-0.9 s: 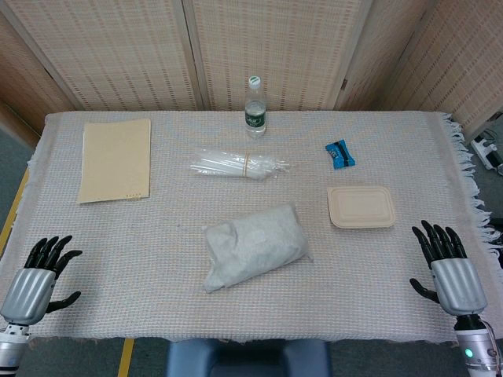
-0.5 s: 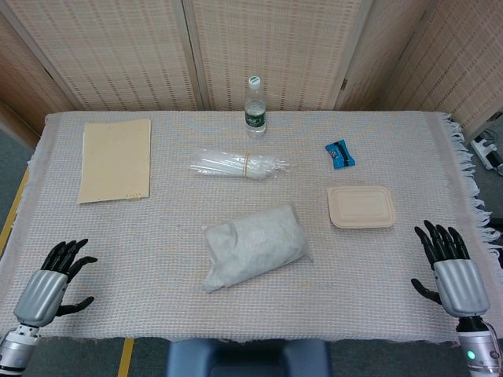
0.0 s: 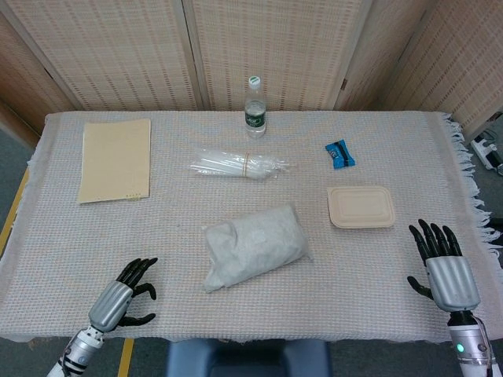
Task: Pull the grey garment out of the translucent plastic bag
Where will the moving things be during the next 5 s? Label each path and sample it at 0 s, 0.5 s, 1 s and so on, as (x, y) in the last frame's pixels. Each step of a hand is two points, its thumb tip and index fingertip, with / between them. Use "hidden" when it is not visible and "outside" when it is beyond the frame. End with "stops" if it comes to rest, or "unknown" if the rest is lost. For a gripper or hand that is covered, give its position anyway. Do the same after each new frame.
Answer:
left robot hand: (155, 315)/(154, 298) (186, 309)/(181, 294) (204, 300)/(197, 285) (214, 296)/(206, 277) (222, 293)/(213, 277) (215, 284)/(210, 277) (215, 286)/(209, 281) (213, 287)/(207, 281) (210, 284)/(204, 278) (208, 283)/(202, 276) (206, 281)/(200, 275)
right robot hand: (408, 277)/(409, 225) (407, 276)/(407, 224) (407, 275)/(407, 223) (408, 275)/(409, 223) (409, 274)/(409, 223) (409, 275)/(410, 223) (379, 272)/(375, 233) (343, 268)/(337, 241) (314, 265)/(310, 244) (303, 264)/(301, 247) (301, 258)/(302, 249)

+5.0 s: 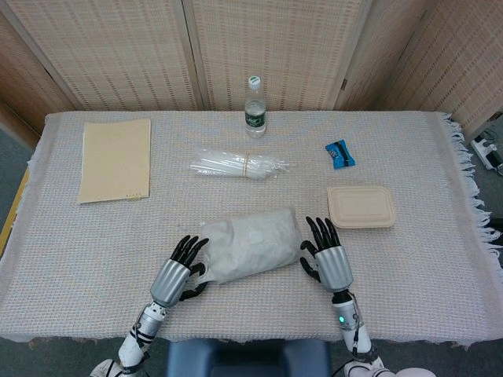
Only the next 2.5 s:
grey garment: (249, 246) (249, 246) (251, 246) (225, 247) (183, 250) (183, 250)
translucent plastic bag: (252, 244) (253, 243) (259, 243) (288, 237) (312, 234) (314, 236)
left robot hand: (206, 281)/(200, 275) (205, 280)/(200, 274) (199, 275)/(193, 269) (156, 251)/(149, 244) (126, 248)/(120, 233) (133, 264)/(130, 215)
right robot hand: (301, 258)/(302, 249) (303, 254)/(303, 251) (310, 250)/(310, 247) (343, 235)/(345, 232) (371, 237)/(374, 225) (379, 250)/(384, 207)

